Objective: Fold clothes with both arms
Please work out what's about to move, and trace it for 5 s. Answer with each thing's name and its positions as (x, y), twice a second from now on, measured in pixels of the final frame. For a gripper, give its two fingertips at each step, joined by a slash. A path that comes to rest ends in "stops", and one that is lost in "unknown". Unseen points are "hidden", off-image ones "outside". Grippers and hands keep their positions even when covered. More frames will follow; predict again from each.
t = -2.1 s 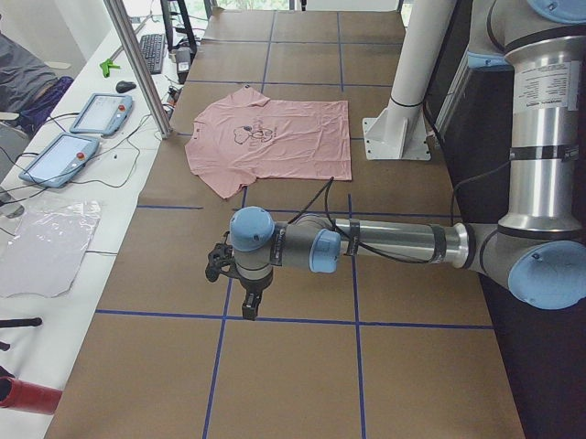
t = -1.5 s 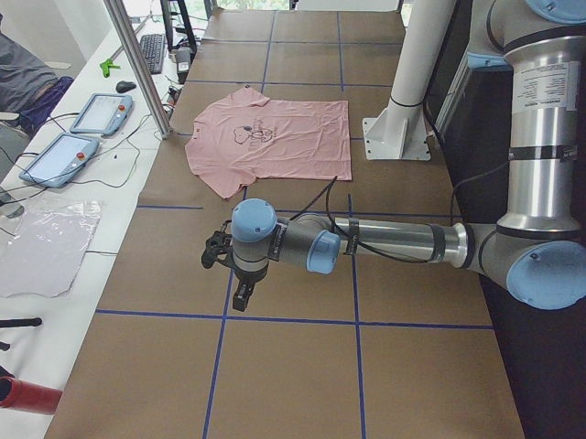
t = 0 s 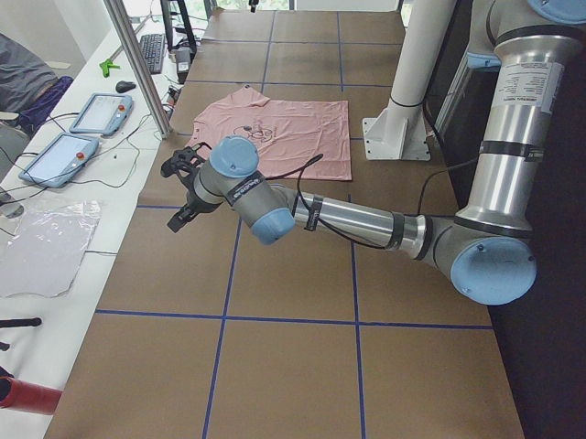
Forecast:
robot's right gripper: (253, 14)/(251, 8) (245, 50)/(245, 42) (249, 75)/(249, 67) (247, 87)/(248, 79) (247, 89)/(248, 82) (247, 90)/(248, 84) (247, 91)/(248, 86) (247, 90)/(248, 87) (243, 89)/(243, 89) (238, 99)/(238, 99) (239, 106)/(240, 104)

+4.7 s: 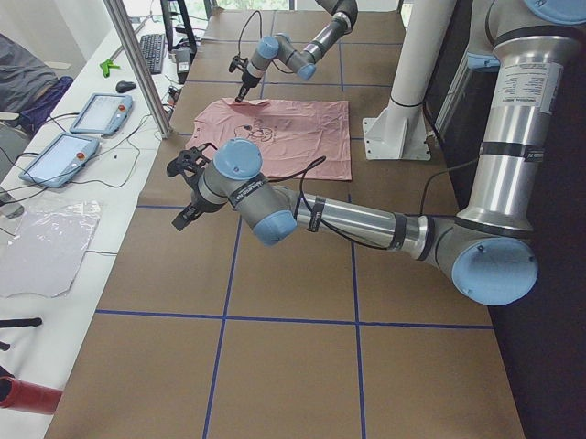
robot's left gripper: (181, 224)/(206, 204) (181, 223)/(206, 203) (191, 212)/(215, 194) (204, 198)/(216, 181) (210, 192)/(214, 182) (218, 195)/(221, 186) (221, 199)/(223, 190) (220, 201)/(223, 193) stops
robot's right gripper: (238, 103)/(238, 102) (237, 106)/(239, 102) (230, 81)/(233, 71) (242, 40)/(240, 33) (253, 25)/(250, 18) stops

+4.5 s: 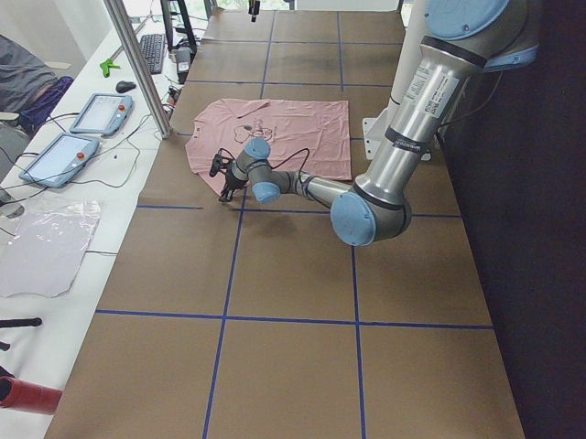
robot's left gripper: (221, 201)/(223, 194) (223, 198)/(224, 196) (225, 186)/(225, 186) (227, 160)/(227, 160) (227, 149)/(227, 148) (228, 145)/(230, 141) (245, 136)/(252, 121) (280, 133)/(287, 115) (318, 148)/(320, 130) (340, 168)/(338, 156) (346, 177)/(345, 166)
robot's right gripper: (254, 24)/(251, 17) (253, 24)/(251, 17) (253, 24)/(251, 17) (253, 24)/(251, 17) (253, 24)/(250, 17) (252, 25)/(250, 19) (265, 38)/(265, 33) (303, 67)/(305, 62) (329, 86)/(331, 80) (335, 90)/(337, 83) (335, 91)/(337, 83)

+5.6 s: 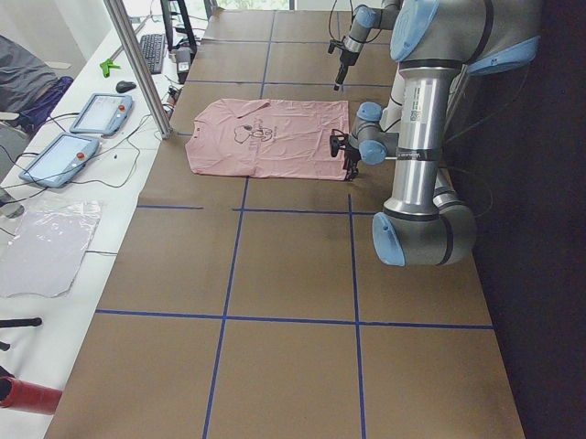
pink T-shirt: (269, 138) (269, 138) (269, 138) (269, 138) (269, 138) (269, 138) (269, 138) (269, 138) (270, 137) (275, 133) (278, 129)
robot's left gripper: (346, 180)/(345, 170) (347, 181)/(346, 170) (349, 181)/(348, 172) (349, 178)/(349, 175) (349, 176)/(349, 175) (349, 173)/(349, 172) (349, 170)/(349, 170) (349, 170)/(349, 169) (349, 169)/(349, 169) (349, 161)/(349, 161) (356, 127)/(356, 126)
robot's right gripper: (335, 91)/(337, 84) (335, 91)/(337, 84) (335, 91)/(337, 84) (335, 91)/(337, 84) (336, 94)/(338, 87) (341, 101)/(343, 94) (344, 106)/(346, 99) (344, 107)/(345, 101) (344, 104)/(344, 104) (343, 99)/(344, 99) (348, 67)/(348, 67)

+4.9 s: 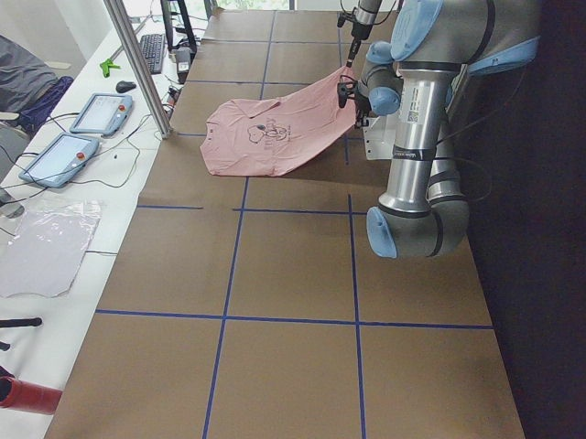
pink T-shirt: (278, 129) (276, 131) (274, 134) (270, 136) (265, 137) (262, 137) stops
robot's left gripper: (356, 132)/(356, 131) (349, 104)/(349, 104) (306, 116)/(306, 115) (265, 135)/(265, 135) (238, 151)/(238, 151) (225, 164)/(225, 164) (224, 170)/(229, 160) (244, 169)/(252, 152) (272, 166)/(277, 148) (277, 174)/(282, 156) (285, 180)/(289, 164)
robot's right gripper: (347, 71)/(347, 70) (349, 49)/(349, 49) (318, 55)/(318, 55) (275, 72)/(275, 72) (253, 83)/(253, 83) (241, 92)/(241, 92) (238, 96)/(242, 88) (240, 93)/(244, 82) (252, 93)/(254, 83) (258, 95)/(257, 84) (263, 91)/(261, 80)

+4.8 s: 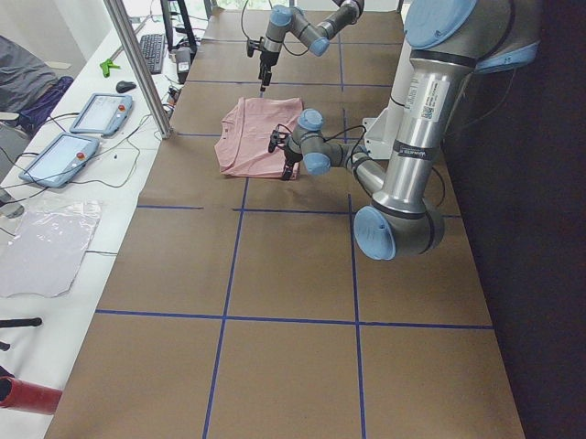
pink T-shirt: (260, 137) (260, 138) (261, 140) (261, 141) (255, 150) (233, 162) (226, 168) stops
robot's left gripper: (282, 179)/(286, 162) (287, 178)/(290, 168) (290, 177)/(292, 170) (291, 181)/(291, 181) (250, 195)/(250, 194) (189, 193)/(189, 193) (175, 198)/(178, 194) (180, 193)/(192, 180) stops
robot's right gripper: (262, 92)/(261, 82) (263, 91)/(261, 80) (262, 90)/(261, 79) (262, 90)/(261, 79) (262, 90)/(261, 79) (262, 89)/(260, 78) (261, 94)/(261, 83) (247, 115)/(250, 104) (242, 128)/(246, 118) (245, 134)/(247, 127) (248, 137)/(250, 131)

